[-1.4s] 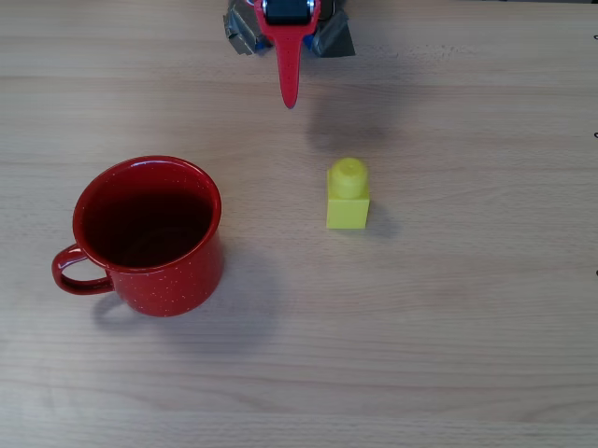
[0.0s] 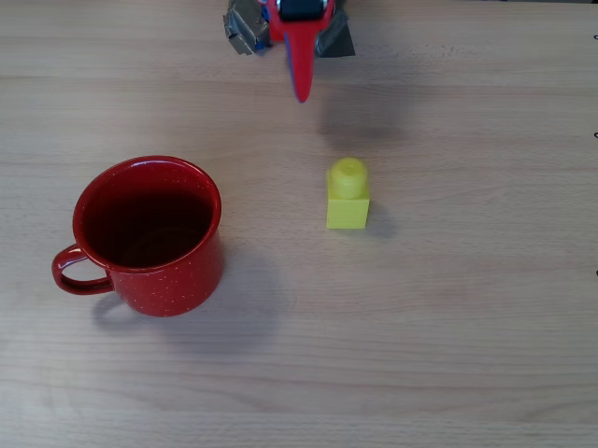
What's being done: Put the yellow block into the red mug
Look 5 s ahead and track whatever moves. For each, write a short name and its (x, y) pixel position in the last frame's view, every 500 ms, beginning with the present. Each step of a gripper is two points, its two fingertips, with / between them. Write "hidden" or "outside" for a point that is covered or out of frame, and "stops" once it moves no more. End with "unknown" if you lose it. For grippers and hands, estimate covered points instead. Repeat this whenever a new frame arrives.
yellow block: (348, 194) (348, 194) (348, 194) (348, 194) (348, 194) (348, 194) (347, 189) (346, 180) (332, 138) (208, 81) (142, 96)
red and blue gripper: (302, 101)/(301, 101) (319, 105)/(318, 104) (336, 109)/(335, 107) (350, 133)/(344, 108) (354, 186)/(347, 148) (352, 226)/(346, 178) (340, 229)/(339, 188) (330, 215)/(335, 189) (311, 177)/(318, 149) (173, 121)/(197, 97) (100, 137)/(136, 111)

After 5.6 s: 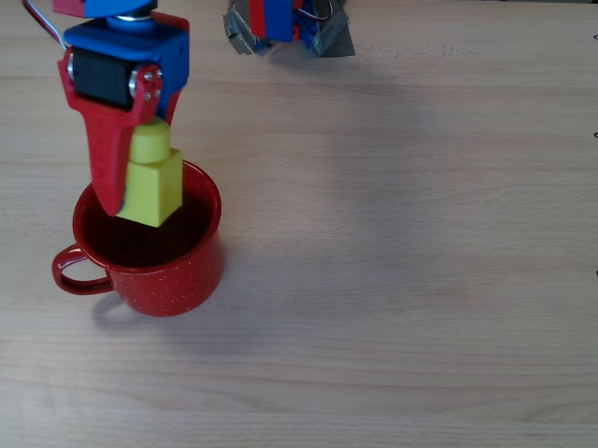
yellow block: (149, 174) (153, 185) (152, 231) (154, 243) stops
red and blue gripper: (113, 215)/(145, 184) (117, 225)/(149, 194) (85, 240)/(149, 193) (107, 208)/(148, 182) (146, 157)/(157, 156) (198, 71)/(207, 75) (251, 16)/(256, 22) (276, 23)/(279, 29) (283, 59)/(285, 62) (291, 95)/(292, 96) (288, 97)/(290, 97)

